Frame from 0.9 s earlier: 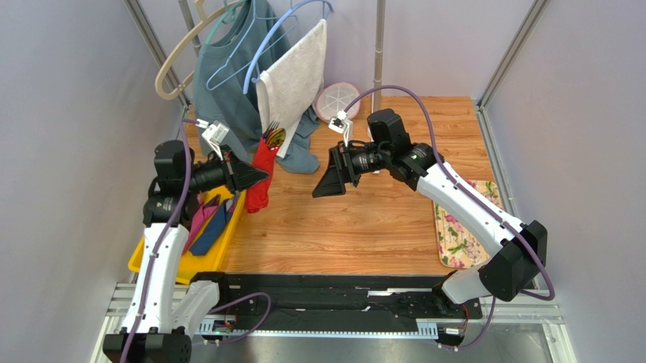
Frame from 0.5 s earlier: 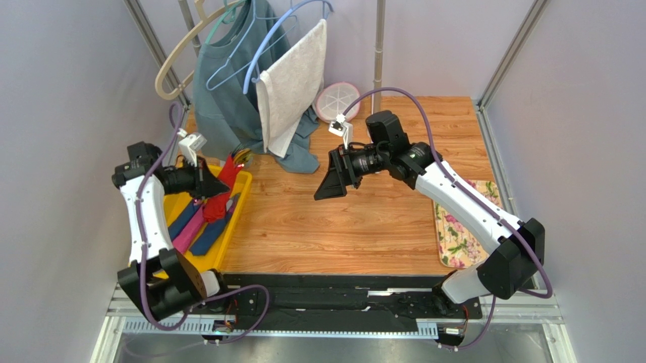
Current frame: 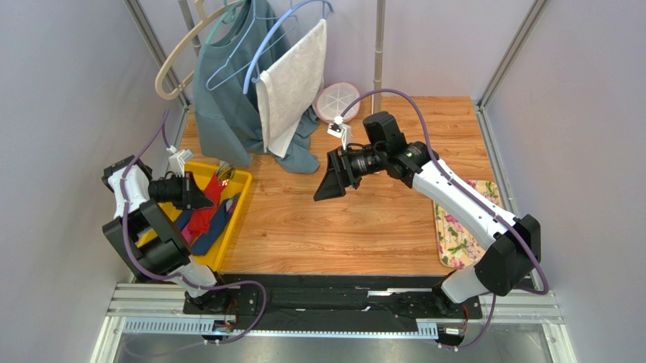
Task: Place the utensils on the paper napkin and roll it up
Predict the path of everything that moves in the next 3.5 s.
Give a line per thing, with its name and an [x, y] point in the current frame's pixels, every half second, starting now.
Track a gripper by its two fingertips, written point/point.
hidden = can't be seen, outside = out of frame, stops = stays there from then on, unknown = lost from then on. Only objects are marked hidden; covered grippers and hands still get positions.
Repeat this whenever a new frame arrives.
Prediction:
red napkin roll with utensils: [207, 204] [203, 215] [204, 219] stops
robot's left gripper: [214, 204]/[214, 204] [209, 215]/[209, 215] [209, 221]/[209, 221] [209, 223]/[209, 223] [201, 222]/[207, 221] [188, 218]/[204, 216] [172, 207]/[201, 208] [179, 183]/[209, 187]
robot's right gripper: [315, 197]/[323, 190] [318, 195]/[327, 190] [319, 195]/[329, 192] [319, 195]/[329, 192] [320, 195]/[329, 192] [321, 193]/[330, 191] [341, 184]/[354, 179] [369, 184]/[390, 180]

